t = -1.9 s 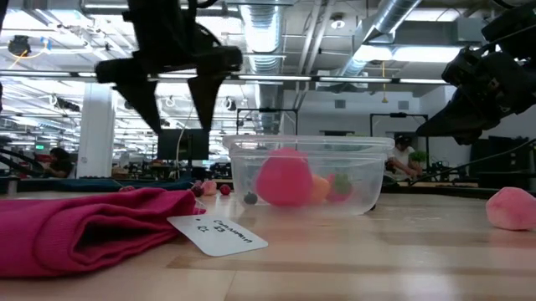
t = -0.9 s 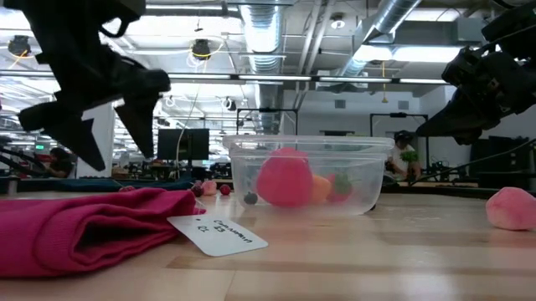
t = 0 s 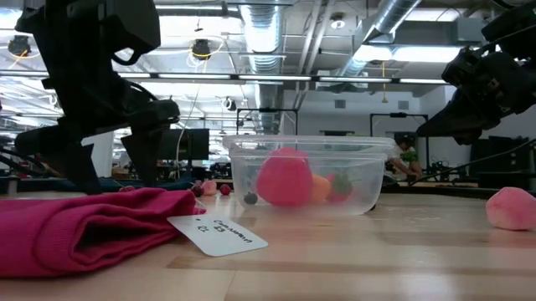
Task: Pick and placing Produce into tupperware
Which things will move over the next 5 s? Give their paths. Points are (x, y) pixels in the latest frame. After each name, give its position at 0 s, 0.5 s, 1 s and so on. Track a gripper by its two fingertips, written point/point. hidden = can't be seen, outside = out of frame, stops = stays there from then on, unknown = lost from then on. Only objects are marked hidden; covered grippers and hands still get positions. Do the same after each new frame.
small red berry: (127, 192) (127, 192) (128, 193) hidden (152, 185) (197, 142) (246, 140) (281, 154) (266, 177) (257, 191) (257, 191)
robot's left gripper: (103, 200)/(152, 191) (108, 202)/(144, 195) (122, 200)/(141, 196) (127, 199)/(134, 197) (143, 192)/(149, 190) (195, 143)/(200, 141) (258, 127)/(263, 124) (282, 142)/(287, 139) (264, 149)/(283, 143) (220, 144)/(232, 143) (192, 143)/(203, 144)

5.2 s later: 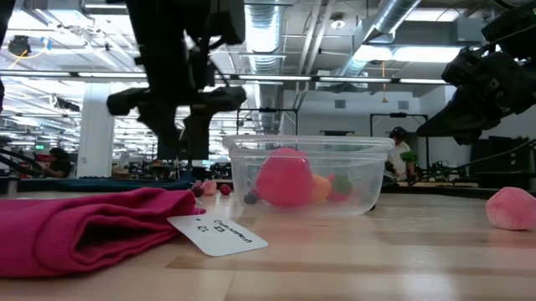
dark red cherry: (197, 191) (197, 191) (197, 191) (197, 191) (196, 191) (194, 191) (193, 191) (203, 175) (223, 150) (244, 126) (254, 126)
robot's left gripper: (183, 158)/(201, 158) (174, 168)/(209, 168) (174, 188)/(212, 184) (179, 196)/(215, 192) (181, 198)/(214, 194) (188, 198)/(204, 196) (195, 198)/(202, 197) (207, 175)/(214, 174) (235, 145)/(241, 141) (256, 121)/(261, 116) (259, 124)/(265, 118)

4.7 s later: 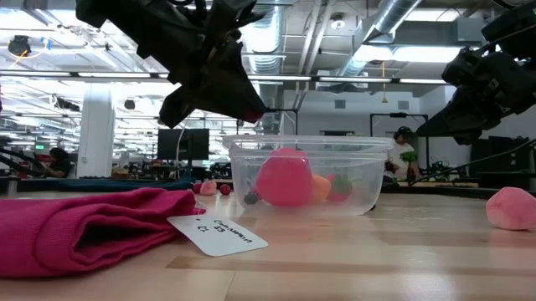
dark red cherry: (252, 116) (255, 130) hidden hidden hidden hidden hidden hidden hidden hidden hidden
robot's left gripper: (260, 117)/(265, 111) (262, 136)/(272, 127) (262, 134)/(283, 115) (266, 93)/(282, 77) (214, 47)/(217, 36) (172, 63)/(166, 53) (162, 104)/(158, 96) (156, 125)/(154, 119) (147, 144)/(145, 140) (135, 164)/(131, 164) (134, 165)/(131, 165)
robot's right gripper: (419, 131)/(418, 133) (419, 131)/(418, 133) (419, 131)/(418, 133) (419, 131)/(418, 133) (419, 131)/(418, 133) (419, 131)/(418, 133) (419, 131)/(418, 133) (417, 128)/(416, 131) (444, 55)/(438, 61) outside outside

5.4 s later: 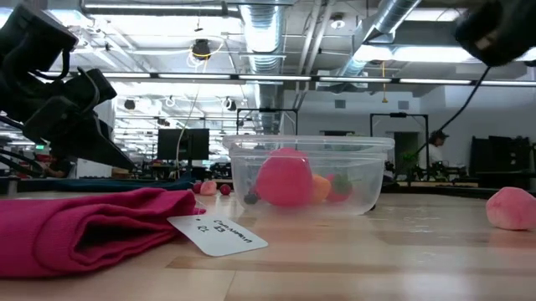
pink peach: (512, 208) (512, 208) (505, 207) (497, 207) (495, 206) (481, 192) (449, 158) (418, 123) (362, 120) (340, 163) (351, 190)
robot's right gripper: (508, 37)/(495, 45) (513, 130)/(491, 139) (513, 181)/(480, 185) (516, 213)/(479, 207) (493, 205)/(460, 202) (494, 207)/(475, 206) (495, 208)/(483, 207) (449, 130)/(436, 136) (345, 117)/(343, 119) (321, 128)/(322, 130) (324, 113)/(324, 121)

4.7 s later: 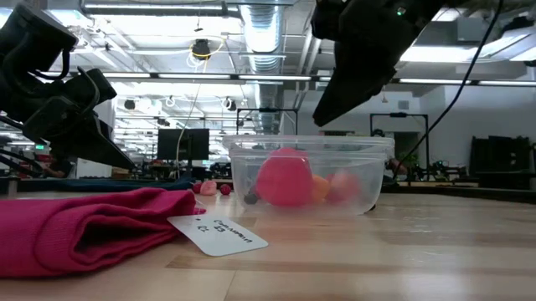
pink peach: (345, 186) (354, 193) (348, 196) stops
robot's right gripper: (317, 119)/(319, 124) (341, 103)/(336, 114) (476, 50)/(433, 83) outside/(511, 124) outside outside outside outside outside outside outside

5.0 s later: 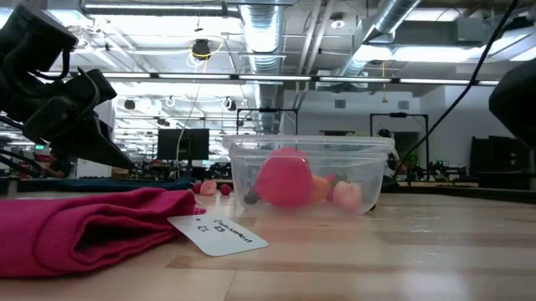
bright red strawberry: hidden hidden hidden hidden hidden (281, 96) (274, 123) hidden hidden hidden hidden
robot's right gripper: outside outside outside outside/(498, 72) outside (273, 97)/(278, 96) (264, 129)/(269, 129) (257, 128)/(264, 129) (291, 149)/(301, 148) (341, 123)/(348, 114) (415, 107)/(419, 102)

